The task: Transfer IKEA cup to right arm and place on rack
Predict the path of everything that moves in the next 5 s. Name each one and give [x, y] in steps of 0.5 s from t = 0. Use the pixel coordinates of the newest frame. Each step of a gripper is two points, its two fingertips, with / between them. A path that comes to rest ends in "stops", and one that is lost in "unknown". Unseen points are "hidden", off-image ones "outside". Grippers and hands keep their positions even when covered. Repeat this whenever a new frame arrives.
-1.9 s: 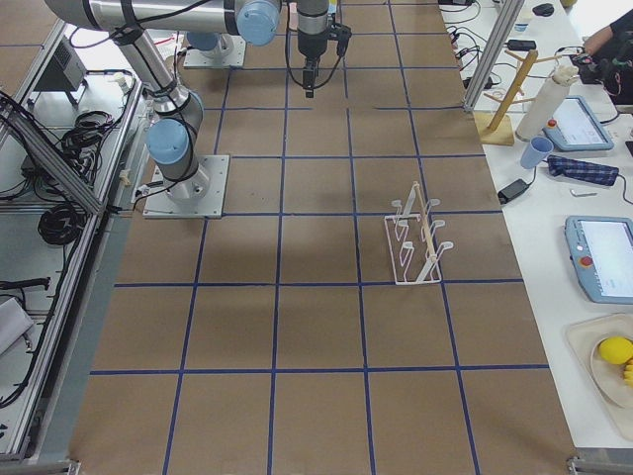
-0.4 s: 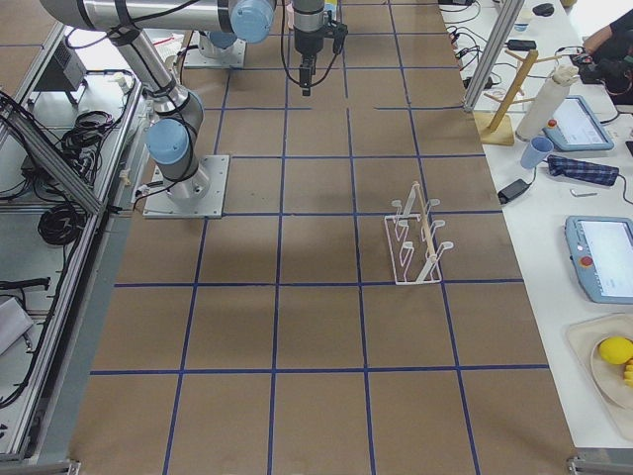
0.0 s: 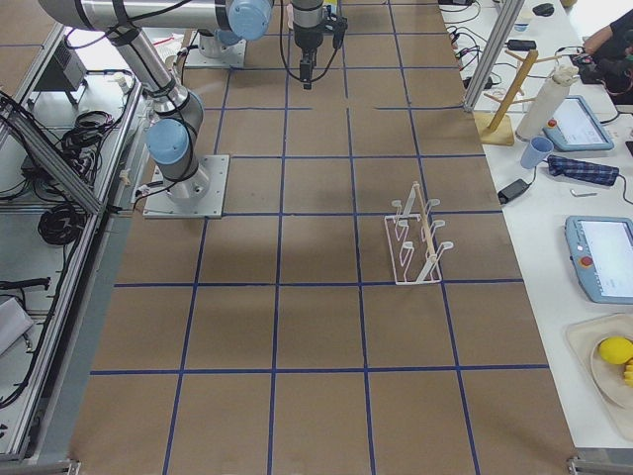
robot's right gripper: [313, 67]/[308, 89] [313, 34]/[308, 61] [313, 4]/[307, 36] outside/[310, 23] outside/[314, 14] outside/[316, 8] outside/[318, 2] outside outside outside/[323, 3] outside/[324, 5]

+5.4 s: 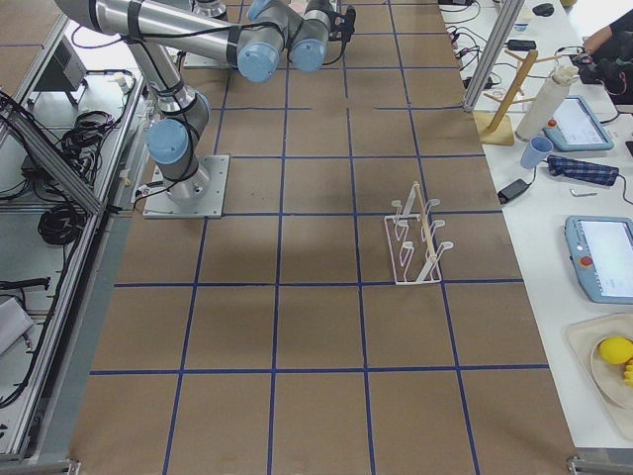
robot's left gripper: outside [320, 1]/outside outside outside outside outside outside outside outside [313, 7]/outside [309, 7]/outside
robot's right gripper: outside/[324, 6] outside/[327, 11] outside/[327, 13] outside/[323, 13] outside/[322, 12] outside/[319, 9] outside/[316, 6] outside/[316, 3] outside/[317, 3] outside/[323, 4] [337, 9]/[329, 30]

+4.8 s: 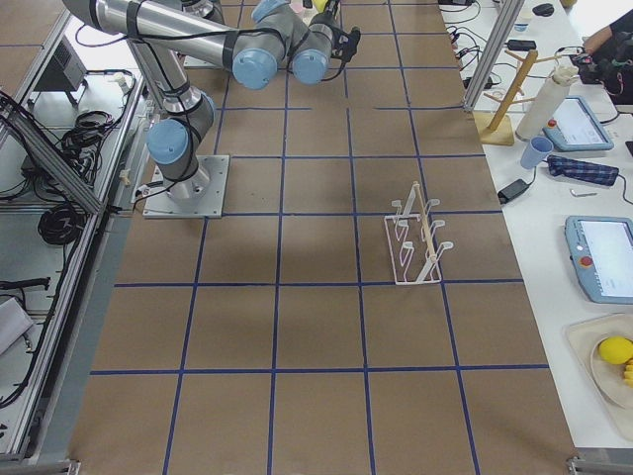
yellow plastic cup: [321, 4] [322, 39] [322, 74] [325, 109] [345, 136] [366, 163] [384, 186] [392, 192] [394, 195] [398, 201] [395, 204]
robot's left gripper: [311, 7]/outside [309, 15]/outside [322, 18]/[324, 16] outside/[335, 5] outside outside outside outside outside outside outside
robot's right gripper: outside/[329, 17] [331, 20]/[324, 43] [325, 55]/[323, 78] [334, 94]/[335, 114] [359, 127]/[361, 145] [378, 154]/[383, 171] [391, 174]/[397, 191] [397, 176]/[404, 194] [399, 179]/[406, 197] [402, 186]/[408, 204] [400, 190]/[406, 208]

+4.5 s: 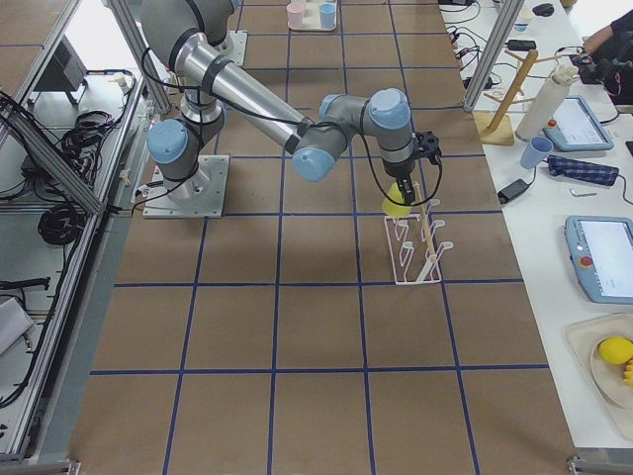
yellow plastic cup: [398, 201] [395, 204] [393, 207] [391, 209] stops
robot's right gripper: [402, 186]/[408, 204] [400, 190]/[406, 208] [398, 194]/[404, 211] [398, 196]/[403, 213] [396, 197]/[402, 215] [395, 191]/[402, 216] [380, 167]/[385, 194] [355, 114]/[354, 139] [335, 72]/[332, 93] [315, 61]/[310, 81] [313, 63]/[309, 83]

